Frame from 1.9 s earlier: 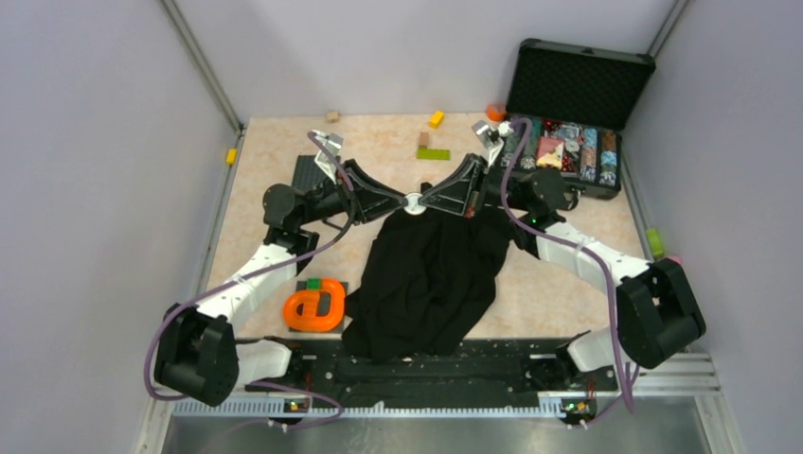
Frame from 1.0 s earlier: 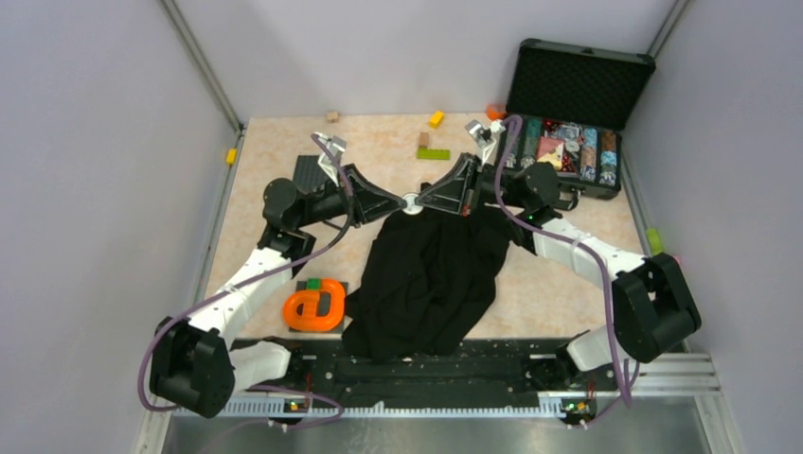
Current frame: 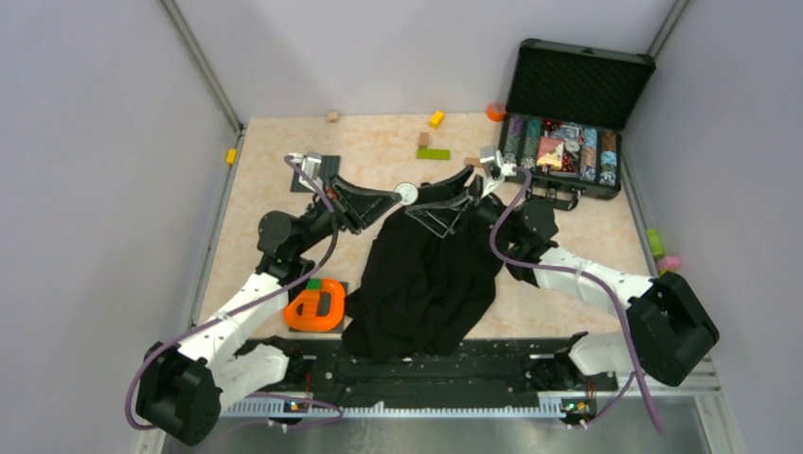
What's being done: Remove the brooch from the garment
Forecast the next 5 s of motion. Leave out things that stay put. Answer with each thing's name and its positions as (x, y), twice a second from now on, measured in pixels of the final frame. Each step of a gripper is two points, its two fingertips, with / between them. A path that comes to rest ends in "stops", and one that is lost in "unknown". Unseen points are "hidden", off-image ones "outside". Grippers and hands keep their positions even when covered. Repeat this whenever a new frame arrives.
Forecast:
robot's right gripper: (408, 208)/(411, 194) (407, 205)/(410, 194) (402, 195)/(405, 187) (401, 200)/(403, 192) (401, 196)/(402, 190) (403, 189)/(404, 185) (402, 186)/(403, 184) (403, 184)/(403, 183) (405, 185)/(405, 185) (407, 189)/(407, 189) (411, 191)/(411, 191)

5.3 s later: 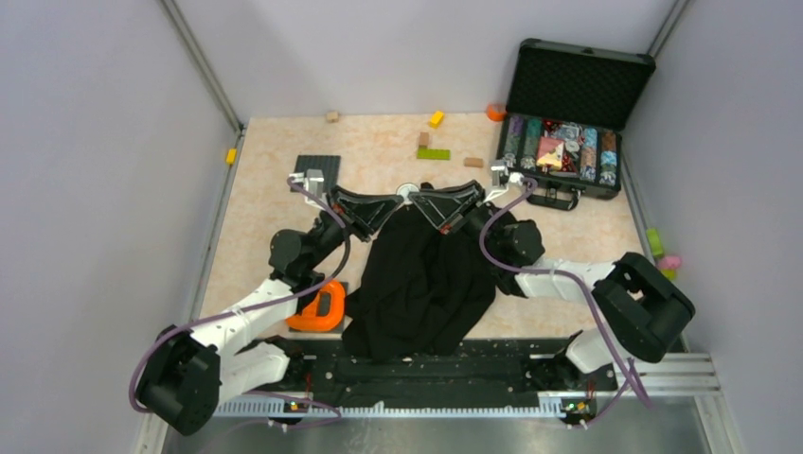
round white brooch: (408, 193) (398, 181) (400, 180) (401, 180) (401, 179) (399, 176) (398, 176) (398, 177) (402, 181) (409, 175) (417, 169)
robot's left gripper: (400, 196)/(400, 196) (390, 185)/(390, 185) (395, 185)/(395, 185) (396, 185)/(396, 185) (396, 185)/(396, 185) (396, 181)/(396, 181) (394, 181)/(394, 181) (393, 182)/(393, 182) (395, 187)/(395, 187) (396, 188)/(396, 188) (388, 189)/(388, 189)
robot's right gripper: (413, 191)/(414, 190) (425, 185)/(430, 177) (402, 192)/(413, 174) (402, 186)/(406, 179) (403, 183)/(404, 180) (398, 177)/(399, 176) (398, 176)/(398, 175) (399, 175)/(400, 175) (404, 180)/(404, 179) (406, 181)/(406, 181) (419, 167)/(419, 167)

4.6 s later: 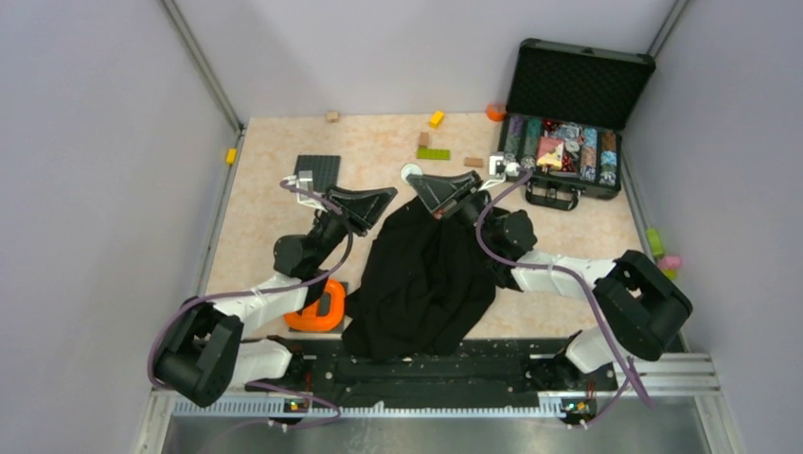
round white brooch: (412, 173) (417, 170) (413, 182) (408, 189) (404, 193) (401, 190) stops
robot's left gripper: (395, 189)/(395, 189) (375, 181)/(380, 189) (386, 185)/(391, 193) (391, 188)/(392, 195) stops
robot's right gripper: (412, 175)/(412, 174) (417, 171)/(418, 171) (413, 185)/(413, 184) (408, 194)/(408, 193) (404, 197)/(404, 197) (401, 194)/(401, 192) (398, 189)/(399, 187) (399, 183)/(400, 182) stops

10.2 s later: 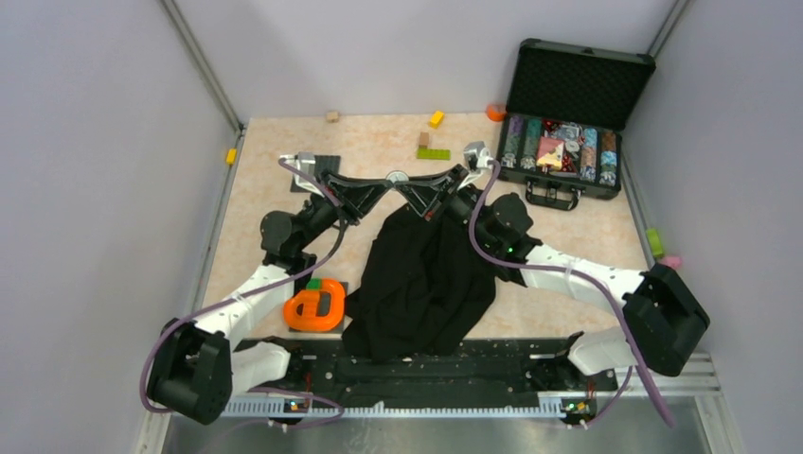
round white brooch: (397, 181) (398, 181) (400, 182) (398, 184) (399, 188) (407, 182) (414, 178) (411, 183) (410, 186) (410, 186) (406, 191)
robot's right gripper: (398, 181)/(400, 179) (401, 180)/(402, 179) (403, 177)/(404, 176) (402, 182)/(403, 181) (401, 184)/(404, 181) (402, 187)/(402, 187) (417, 178)/(417, 178) (414, 183)/(414, 183) (413, 186)/(413, 186) (412, 188)/(413, 184) (410, 197)/(419, 180)

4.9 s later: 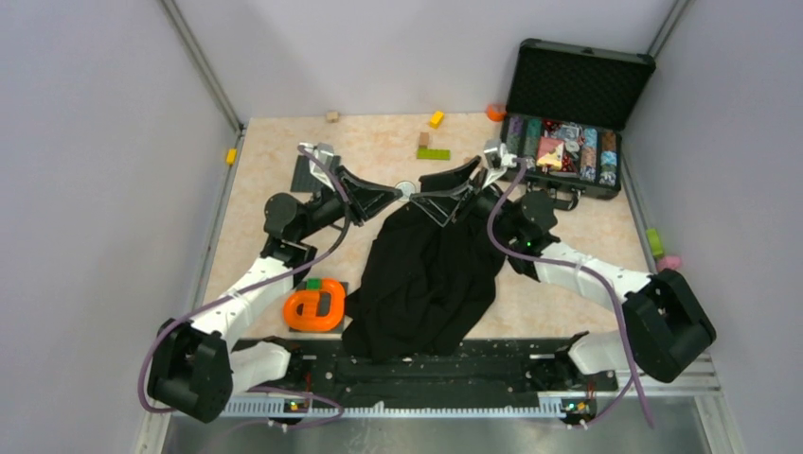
round white brooch: (405, 191) (406, 192) (406, 192) (405, 190) (402, 187) (400, 190) (401, 188) (401, 185) (385, 187) (364, 200) (359, 206)
robot's left gripper: (401, 191)/(401, 191) (402, 193)/(402, 193) (402, 192)/(402, 192) (401, 189)/(401, 189) (399, 187)/(399, 187) (397, 191)/(397, 191) (399, 191)/(399, 191) (400, 186)/(400, 186) (381, 184)/(381, 184) (357, 195)/(357, 195) (364, 199)/(364, 199)
robot's right gripper: (413, 194)/(420, 179) (401, 206)/(409, 190) (403, 197)/(407, 191) (405, 191)/(407, 189) (402, 189)/(403, 187) (399, 192)/(400, 190) (404, 191)/(405, 190) (405, 186)/(408, 183) (421, 177)/(431, 168) (411, 188)/(420, 182) (399, 196)/(409, 192)

